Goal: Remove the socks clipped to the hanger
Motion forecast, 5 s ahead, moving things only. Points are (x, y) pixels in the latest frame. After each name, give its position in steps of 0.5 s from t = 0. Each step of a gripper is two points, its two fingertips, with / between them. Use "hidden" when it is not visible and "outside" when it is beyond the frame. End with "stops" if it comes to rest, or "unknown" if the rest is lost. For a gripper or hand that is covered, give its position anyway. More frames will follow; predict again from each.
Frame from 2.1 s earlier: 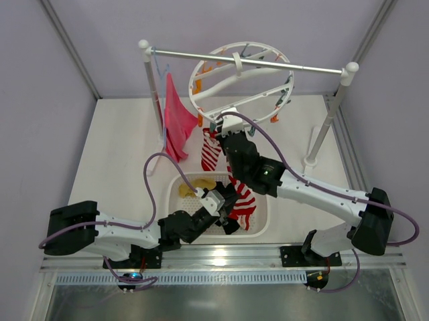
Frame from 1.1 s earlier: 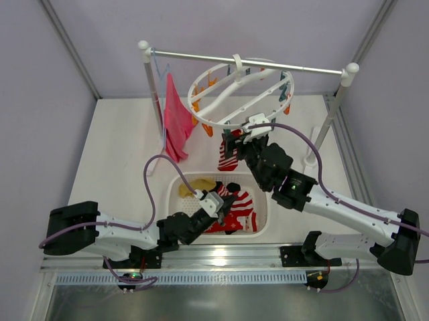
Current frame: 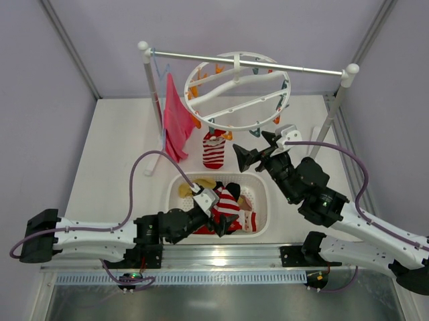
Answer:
red striped Santa sock: (214, 149) (208, 149) (207, 146) (209, 148) (213, 148) (225, 155) (243, 177) (249, 179) (253, 180) hidden hidden
robot's left gripper: (220, 194)/(238, 214) (209, 185)/(229, 203) (186, 160)/(209, 171) (198, 148)/(219, 159) (201, 146)/(222, 156) (226, 162)/(226, 162) (242, 181)/(242, 181) (250, 179)/(251, 179) (257, 181)/(257, 181) (263, 187)/(263, 187) (261, 184)/(261, 184)
robot's right gripper: (235, 144)/(262, 131) (239, 145)/(266, 132) (248, 148)/(275, 135) (255, 149)/(282, 136) (252, 150)/(278, 137) (246, 150)/(273, 137) (227, 144)/(253, 128) (229, 148)/(255, 134) (231, 149)/(258, 135) (225, 155)/(251, 142) (237, 143)/(266, 137)

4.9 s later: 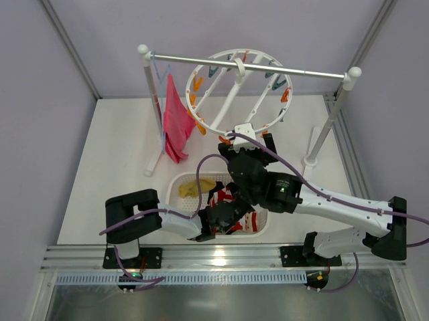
red striped Santa sock: hidden hidden (241, 182) (239, 183) (231, 183) (227, 183) (226, 184) (226, 184) (224, 193) (228, 200) (237, 195)
round white clip hanger: (239, 92) (239, 92) (239, 95) (236, 97) (238, 100) (234, 98) (228, 97) (226, 98) (229, 95) stops
robot's left gripper: (262, 184)/(262, 184) (257, 184)/(258, 184) (243, 183)/(244, 184) (239, 195)/(239, 196) (231, 196)/(231, 197) (227, 197)/(227, 197) (228, 197)/(228, 198) (229, 199)/(229, 199) (231, 203)/(231, 203) (228, 201)/(228, 201) (241, 190)/(241, 190)
robot's right gripper: (237, 145)/(266, 138) (233, 140)/(260, 136) (226, 157)/(253, 145) (228, 162)/(252, 146) (220, 169)/(236, 149) (216, 158)/(231, 142) (213, 155)/(228, 139) (214, 150)/(223, 141) (218, 141)/(219, 141) (220, 150)/(234, 137) (249, 154)/(270, 137)

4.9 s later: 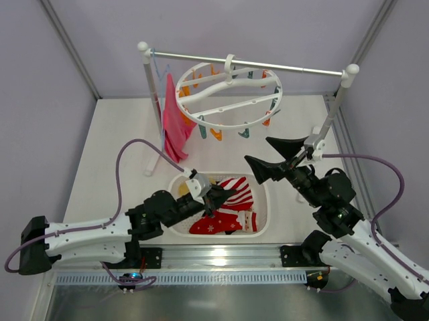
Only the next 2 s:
red striped Santa sock: (236, 194) (243, 201) (248, 197) stops
robot's left gripper: (236, 190)/(236, 190) (247, 197)/(247, 197) (239, 190)/(255, 211) (174, 148)/(200, 151) (152, 151)/(176, 148)
robot's right gripper: (246, 154)/(266, 137) (259, 155)/(281, 140) (259, 155)/(282, 140) (261, 154)/(284, 140) (268, 150)/(293, 140)

